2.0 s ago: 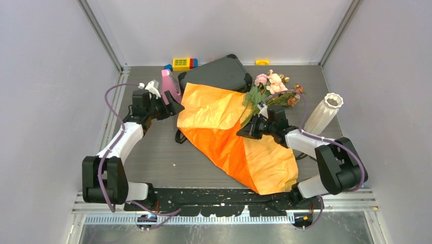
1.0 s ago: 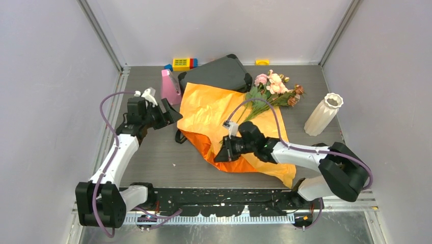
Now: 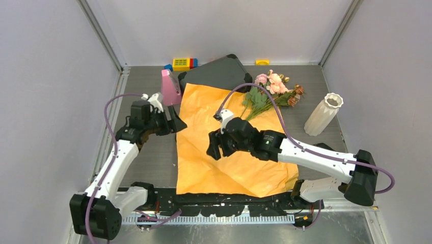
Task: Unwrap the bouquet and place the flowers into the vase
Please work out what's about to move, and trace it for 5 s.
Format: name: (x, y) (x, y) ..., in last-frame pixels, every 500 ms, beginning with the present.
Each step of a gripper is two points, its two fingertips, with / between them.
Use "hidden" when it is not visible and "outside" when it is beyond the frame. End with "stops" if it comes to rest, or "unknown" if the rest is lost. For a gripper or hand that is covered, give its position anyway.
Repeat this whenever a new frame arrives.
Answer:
orange wrapping paper: (235, 142) (235, 144) (235, 144) (235, 144) (235, 144) (235, 144) (235, 145) (236, 146) (236, 146) (239, 152) (239, 153)
pink rose stem: (248, 106) (248, 106) (248, 106) (248, 106) (248, 106) (248, 106) (249, 107) (248, 108) (244, 108) (235, 115) (227, 119)
robot's left gripper: (174, 128)/(187, 125) (190, 150)/(201, 148) (188, 156)/(200, 153) (207, 134)/(219, 136) (229, 125)/(236, 127) (232, 124)/(237, 125) (239, 125)/(240, 126) (237, 126)/(237, 126) (232, 121)/(232, 122) (221, 126)/(222, 126) (215, 129)/(215, 129)
robot's right gripper: (208, 152)/(219, 145) (223, 169)/(231, 165) (228, 172)/(239, 169) (249, 130)/(263, 133) (268, 124)/(280, 129) (267, 127)/(279, 132) (267, 131)/(279, 136) (268, 131)/(279, 136) (268, 131)/(279, 136) (265, 130)/(276, 135) (249, 122)/(258, 129)

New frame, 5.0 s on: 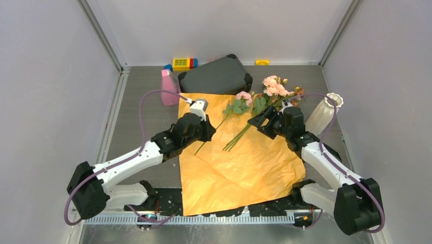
pink rose stem: (227, 119) (226, 121) (227, 121) (228, 119) (228, 116) (254, 93) (301, 54) (334, 36) (355, 32) (368, 36) (370, 46)
robot's left gripper: (214, 129)/(215, 129) (213, 132)/(213, 132) (214, 133)/(214, 133) (215, 136)/(215, 136) (215, 136)/(217, 137) (196, 123)/(213, 127) (155, 115)/(173, 114) (146, 117)/(166, 117) stops
robot's right gripper: (248, 121)/(257, 129) (229, 120)/(237, 127) (222, 117)/(227, 122) (222, 118)/(223, 119) (222, 116)/(223, 116) (240, 106)/(241, 106) (291, 71)/(292, 71) (325, 35)/(325, 35) (369, 30)/(370, 30) (365, 40)/(366, 40) (359, 62)/(360, 62)

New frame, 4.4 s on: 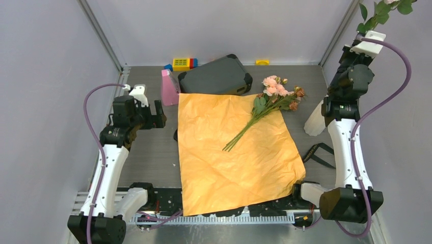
pink rose stem: (367, 35) (370, 45) (373, 55) (375, 65) (368, 74) (363, 79) stops
robot's left gripper: (146, 118)/(166, 118) (147, 118)/(167, 118) (147, 119)/(167, 119) (147, 119)/(167, 119) (147, 119)/(167, 119) (147, 119)/(168, 119) (147, 119)/(168, 119) (148, 120)/(167, 119) (165, 122)/(183, 123) (205, 133)/(221, 138) (222, 135)/(235, 140)
robot's right gripper: (366, 39)/(367, 39) (360, 58)/(361, 59) (359, 73)/(360, 73) (352, 83)/(353, 83) (347, 85)/(352, 89) (344, 82)/(357, 94) (336, 81)/(352, 95) (312, 79)/(331, 88) (267, 93)/(287, 93) (265, 107)/(284, 110) (273, 112)/(290, 118)

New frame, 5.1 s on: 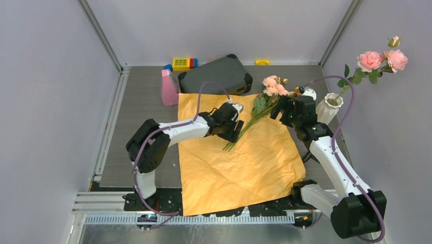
robot's left gripper: (226, 135)/(237, 139) (225, 136)/(233, 140) (227, 136)/(233, 139) (229, 137)/(234, 140) (230, 137)/(233, 138) (234, 138)/(235, 138) (235, 138)/(236, 138) (233, 135)/(233, 135) stops
robot's right gripper: (272, 112)/(289, 118) (272, 112)/(289, 119) (272, 114)/(289, 121) (273, 114)/(289, 121) (273, 114)/(289, 121) (273, 115)/(289, 122) (273, 115)/(289, 122) (273, 115)/(289, 122) (269, 113)/(282, 121) (257, 114)/(267, 123) (243, 116)/(251, 126)

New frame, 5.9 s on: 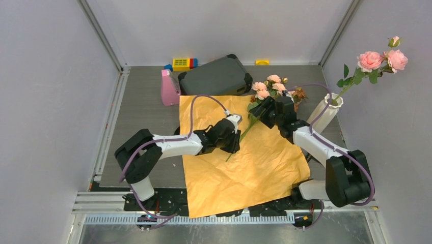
peach rose stem: (252, 114) (252, 114) (252, 114) (252, 114) (252, 114) (252, 113) (255, 108) (257, 107) (258, 106) (265, 101) (279, 92)
robot's left gripper: (235, 146)/(239, 148) (233, 149)/(237, 150) (235, 150)/(237, 151) (236, 149)/(239, 150) (237, 149)/(237, 149) (238, 147)/(238, 148) (243, 139)/(243, 139) (243, 140)/(244, 140) (243, 141)/(243, 141) (242, 141)/(242, 142) (227, 131)/(240, 136)
robot's right gripper: (250, 111)/(259, 118) (252, 114)/(261, 121) (254, 114)/(262, 121) (254, 114)/(263, 121) (255, 114)/(264, 121) (258, 110)/(267, 118) (255, 109)/(263, 117) (251, 107)/(258, 114) (252, 102)/(255, 105) (253, 103)/(254, 103) (268, 94)/(268, 94)

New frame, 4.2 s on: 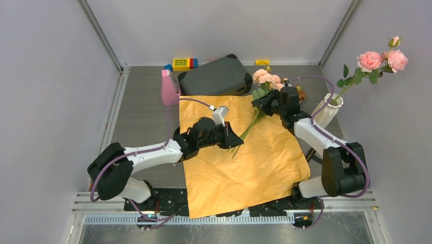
peach rose stem: (258, 105) (272, 97) (290, 83) (330, 48) (348, 41) (366, 35) (362, 41) (357, 51) (359, 58) (356, 67) (351, 76)
robot's left gripper: (242, 141)/(243, 141) (236, 139)/(246, 141) (202, 123)/(217, 126) (184, 119)/(200, 123) (174, 114)/(192, 119) stops
robot's right gripper: (253, 102)/(254, 103) (256, 100)/(257, 101) (288, 88)/(288, 88) (327, 55)/(327, 55) (364, 31)/(365, 31) (378, 26)/(378, 26) (365, 38)/(366, 38) (362, 53)/(362, 53) (360, 63)/(361, 63) (353, 72)/(355, 73) (349, 77)/(356, 81)

